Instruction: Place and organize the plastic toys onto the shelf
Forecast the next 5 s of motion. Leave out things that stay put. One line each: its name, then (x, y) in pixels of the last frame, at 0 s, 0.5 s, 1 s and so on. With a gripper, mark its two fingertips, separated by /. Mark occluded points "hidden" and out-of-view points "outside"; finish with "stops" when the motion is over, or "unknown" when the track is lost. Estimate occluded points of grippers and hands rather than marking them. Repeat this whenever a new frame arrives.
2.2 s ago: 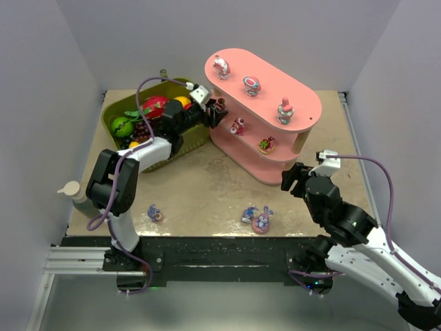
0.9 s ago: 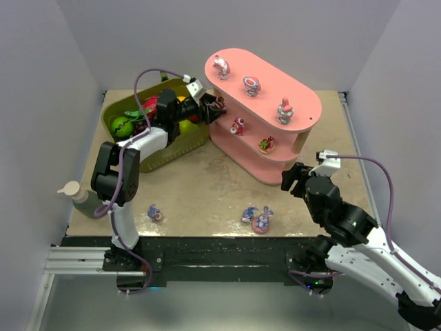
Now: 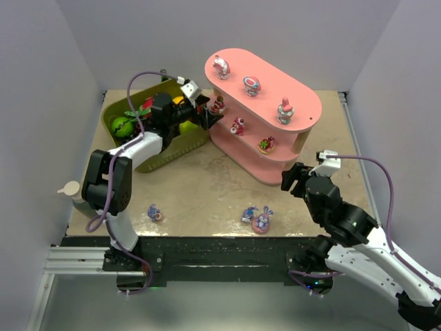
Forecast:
small blue bunny figurine: (249, 214) (249, 214) (249, 214) (249, 214) (249, 214) hidden hidden hidden hidden (254, 182) (258, 176)
robot's left gripper: (210, 99)/(223, 115) (191, 107)/(208, 119) (145, 155)/(168, 152) (174, 174)/(193, 176) (218, 199)/(235, 204) (244, 205)/(259, 209) (243, 208)/(255, 211) (244, 207)/(253, 209) (243, 190)/(251, 194) (256, 174)/(261, 181) (261, 172)/(265, 179)
robot's right gripper: (284, 172)/(302, 175) (283, 174)/(301, 177) (263, 180)/(281, 178) (261, 186)/(277, 187) (270, 184)/(288, 186) (277, 182)/(294, 185) (277, 183)/(294, 185) (277, 183)/(294, 185) (279, 183)/(296, 185) (283, 180)/(300, 183) (283, 180)/(300, 183)

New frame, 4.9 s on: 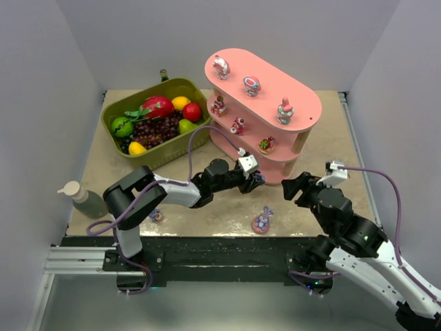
small blue bunny figurine: (257, 178) (261, 172) stops
robot's left gripper: (260, 173)/(264, 180) (265, 167)/(269, 174) (263, 167)/(267, 175) (263, 167)/(266, 175) (263, 167)/(266, 174) (260, 163)/(266, 173) (258, 161)/(266, 176) (252, 161)/(261, 175) (252, 161)/(260, 172) (251, 163)/(259, 175) (247, 165)/(256, 176)

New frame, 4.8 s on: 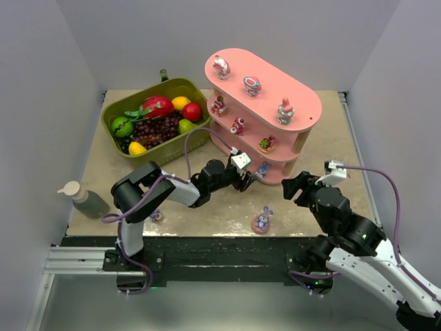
purple bunny with pink donut base: (262, 221) (262, 221) (262, 221) (262, 221) (262, 221) (262, 221) (262, 221) (264, 220) (268, 219) (265, 218) (248, 199)
robot's left gripper: (248, 166)/(257, 177) (250, 166)/(259, 177) (251, 163)/(260, 173) (250, 163)/(258, 171) (251, 162)/(259, 171) (251, 169)/(259, 178) (240, 178)/(257, 194) (257, 217)/(270, 235) (263, 214)/(278, 224) (262, 214)/(275, 222) (236, 198)/(249, 205)

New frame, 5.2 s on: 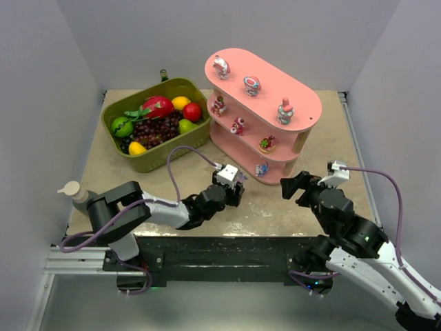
purple bunny with pink donut base: (236, 183) (238, 164) (239, 158) (240, 155) stops
robot's left gripper: (231, 181)/(243, 187) (233, 160)/(244, 168) (235, 154)/(245, 162) (235, 152)/(245, 159) (237, 149)/(246, 156) (236, 148)/(247, 155) (235, 146)/(249, 155) (228, 152)/(243, 159) (215, 148)/(225, 151) (192, 156)/(195, 156) (182, 153)/(186, 152)

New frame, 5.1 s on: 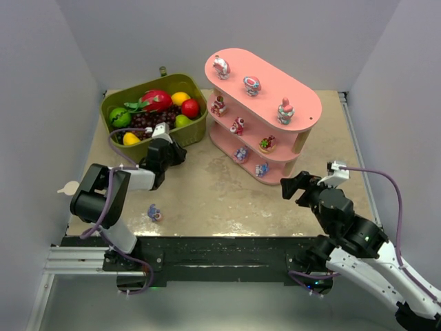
small purple bunny with cup base: (155, 213) (155, 213) (155, 213) (155, 213) (155, 213) (155, 213) (169, 197) (202, 191) (213, 195) hidden (208, 195)
robot's left gripper: (182, 151)/(185, 150) (182, 151)/(186, 150) (165, 166)/(177, 162) (152, 194)/(168, 187) (141, 211)/(155, 201) (148, 213)/(155, 208) (162, 201)/(164, 201) (194, 189)/(195, 190) (201, 194)/(202, 195) (195, 185)/(207, 199) (194, 194)/(202, 198)
robot's right gripper: (282, 179)/(304, 183) (281, 179)/(303, 183) (268, 180)/(290, 181) (262, 179)/(284, 179) (258, 179)/(279, 179) (256, 179)/(276, 179) (256, 180)/(277, 180) (257, 179)/(277, 180) (259, 179)/(279, 181) (262, 180)/(282, 182) (251, 185)/(264, 184)

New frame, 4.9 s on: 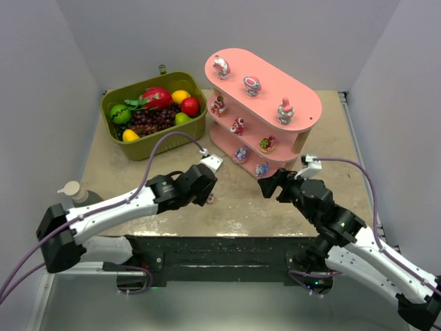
small purple bunny with cup base: (208, 195) (208, 195) (208, 195) hidden (191, 187) (195, 186) (197, 186) (197, 186) (197, 186) (197, 185) (196, 183)
robot's left gripper: (196, 188)/(205, 194) (191, 200)/(197, 202) (184, 205)/(188, 205) (178, 203)/(183, 202) (177, 202)/(183, 201) (179, 205)/(197, 197) (189, 185)/(204, 166) (187, 190)/(199, 170) (193, 193)/(201, 179) (193, 189)/(198, 182) (189, 179)/(197, 174)
robot's right gripper: (258, 181)/(278, 181) (230, 204)/(236, 202) (212, 209)/(212, 209) (188, 194)/(188, 194) (190, 197)/(190, 197) (204, 191)/(217, 188) (241, 181)/(255, 183) (249, 184)/(264, 186) (252, 184)/(267, 186) (255, 184)/(270, 187) (259, 183)/(274, 186)

